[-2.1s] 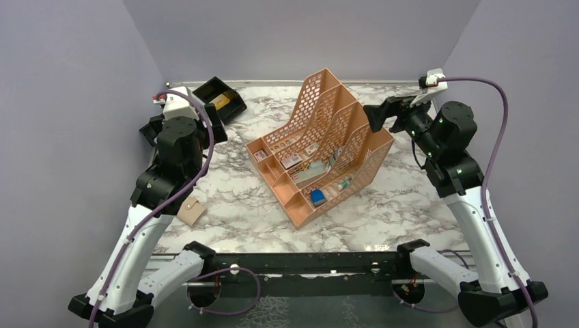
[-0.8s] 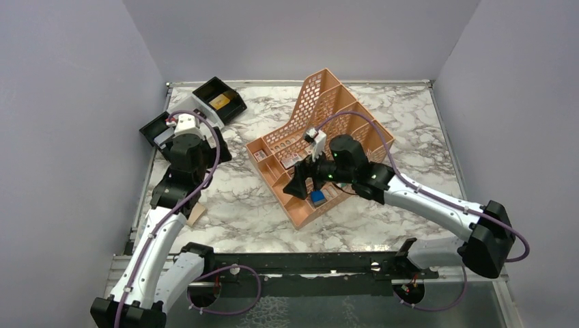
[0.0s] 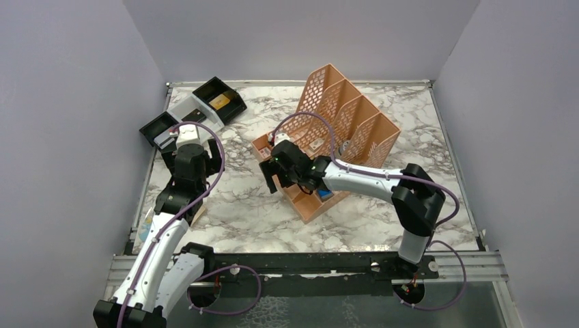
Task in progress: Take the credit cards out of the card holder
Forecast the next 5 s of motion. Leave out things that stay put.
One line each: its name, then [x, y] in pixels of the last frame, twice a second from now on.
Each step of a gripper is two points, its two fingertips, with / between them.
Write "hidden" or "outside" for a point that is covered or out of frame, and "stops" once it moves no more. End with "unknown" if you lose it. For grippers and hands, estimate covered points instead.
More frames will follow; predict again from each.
orange mesh desk organizer: [327, 144] [362, 117] [371, 111] [381, 104] [389, 101] [397, 101] [405, 102] stops
robot's left gripper: [184, 162]/[213, 155] [184, 162]/[214, 155] [185, 162]/[214, 155] [187, 162]/[216, 156] [187, 162]/[216, 156] [187, 162]/[216, 156] [187, 162]/[216, 156] [188, 162]/[217, 156] [203, 141]/[229, 133] [183, 133]/[205, 120] [177, 133]/[195, 121]
robot's right gripper: [270, 182]/[292, 171] [310, 159]/[333, 154] [336, 154]/[360, 153] [353, 143]/[377, 146] [310, 108]/[333, 107] [323, 119]/[345, 114] [351, 125]/[374, 122] [359, 121]/[382, 119] [345, 105]/[368, 105] [337, 134]/[358, 134] [334, 137]/[354, 137]

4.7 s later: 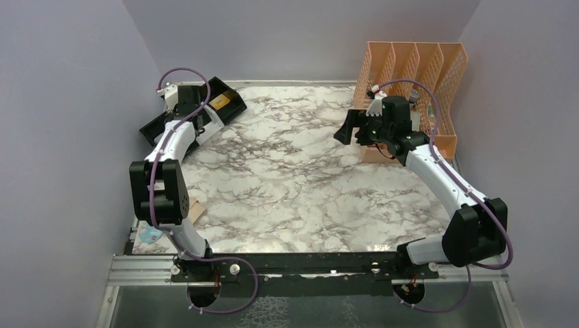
black and white three-bin tray: [193, 116] [194, 117] [195, 118] [197, 120] [226, 124] [266, 132] [286, 137] [295, 140] stops
robot's left gripper: [178, 135]/[197, 122] [180, 131]/[193, 121] [184, 133]/[191, 129] [189, 136]/[193, 133] [211, 139]/[216, 137] [251, 142]/[257, 141] [275, 148]/[280, 148] [271, 152]/[290, 150] [219, 155]/[241, 142] [175, 201]/[189, 179] [173, 213]/[185, 192]
robot's right gripper: [336, 135]/[355, 135] [334, 137]/[353, 137] [334, 140]/[354, 140] [334, 142]/[353, 142] [334, 144]/[353, 144] [338, 145]/[358, 146] [343, 142]/[364, 144] [343, 142]/[364, 144] [342, 144]/[363, 146] [339, 147]/[359, 149] [338, 148]/[358, 150]

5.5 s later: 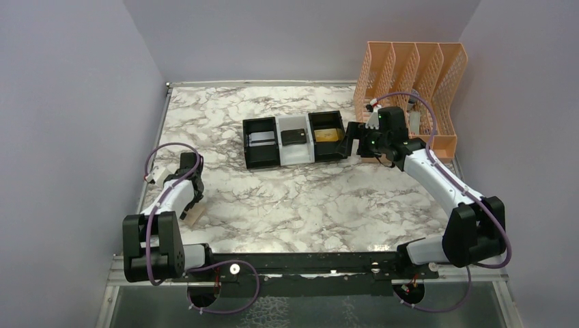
tan card holder: [191, 211] [224, 207] [251, 206] [266, 208] [266, 208] [269, 208] [282, 205] [295, 202] stops
robot's left gripper: [180, 213]/[191, 196] [206, 205]/[220, 192] [254, 204]/[274, 194] [250, 193]/[273, 181] [232, 210]/[247, 195] [240, 208]/[252, 194] [244, 205]/[258, 194] [265, 204]/[280, 199] [268, 204]/[283, 199] [275, 205]/[290, 201] [279, 201]/[291, 199]
robot's right gripper: [338, 149]/[358, 151] [338, 153]/[358, 154] [333, 166]/[350, 167] [311, 180]/[324, 177] [274, 208]/[286, 202] [267, 204]/[279, 198] [288, 200]/[301, 194] [296, 194]/[307, 189] [295, 199]/[302, 197] stops

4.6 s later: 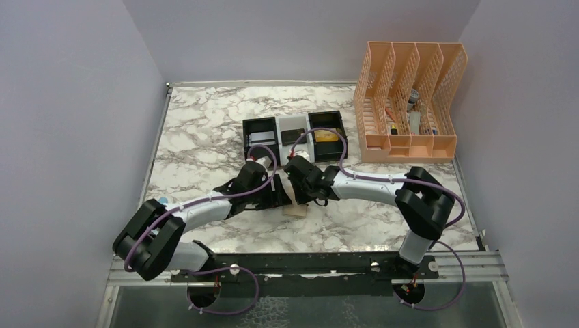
robot's left gripper: [277, 204]/[291, 202] [280, 200]/[291, 198] [280, 199]/[289, 198] [280, 198]/[290, 197] [278, 199]/[289, 198] [275, 201]/[287, 200] [257, 198]/[281, 193] [250, 189]/[272, 181] [249, 193]/[270, 185] [262, 190]/[280, 185] [293, 193]/[305, 193]
robot's right gripper: [297, 198]/[302, 197] [298, 199]/[300, 198] [298, 198]/[300, 197] [305, 197]/[308, 196] [315, 202]/[321, 201] [315, 202]/[317, 202] [313, 195]/[314, 195] [296, 186]/[297, 186] [286, 190]/[287, 190] [319, 198]/[320, 198] [324, 199]/[325, 199]

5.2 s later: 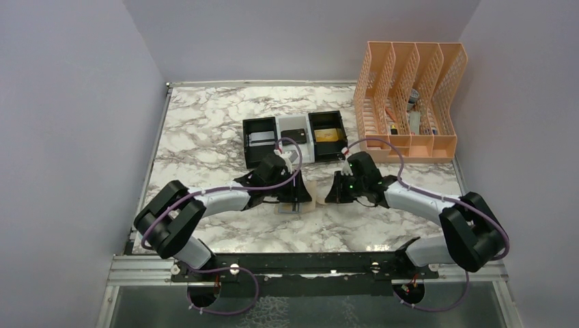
robot's left gripper: [302, 198]/[311, 198] [302, 203]/[310, 204] [299, 203]/[307, 204] [285, 194]/[298, 195] [282, 200]/[293, 200] [285, 199]/[295, 200] [286, 199]/[295, 200] [282, 201]/[293, 201] [283, 197]/[294, 197] [285, 199]/[295, 200] [286, 201]/[295, 201]
robot's right gripper: [326, 200]/[327, 200] [320, 183]/[328, 183] [309, 192]/[311, 192] [311, 196]/[314, 197] [310, 197]/[313, 198] [304, 196]/[308, 196] [300, 197]/[303, 197] stops

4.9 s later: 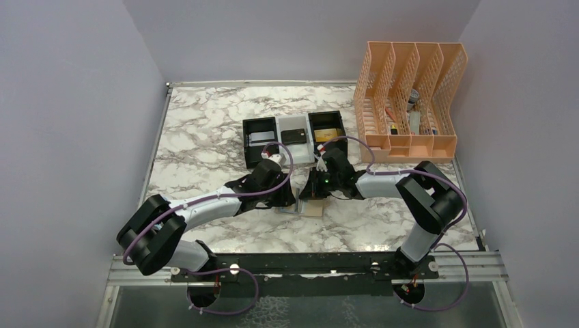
robot's left gripper: [286, 200]/[295, 201] [286, 201]/[295, 201] [295, 200]/[300, 200] [296, 202]/[303, 203] [308, 204]/[318, 206] [298, 196]/[312, 199] [282, 194]/[300, 194] [299, 193]/[312, 193] [303, 201]/[314, 202] [305, 202]/[312, 202] [307, 203]/[311, 203]
robot's right gripper: [301, 197]/[301, 197] [301, 197]/[301, 197] [300, 197]/[302, 197] [309, 189]/[317, 189] [333, 174]/[348, 178] [327, 178]/[340, 179] [310, 196]/[314, 196] [313, 203]/[316, 203] [318, 202]/[321, 202] stops

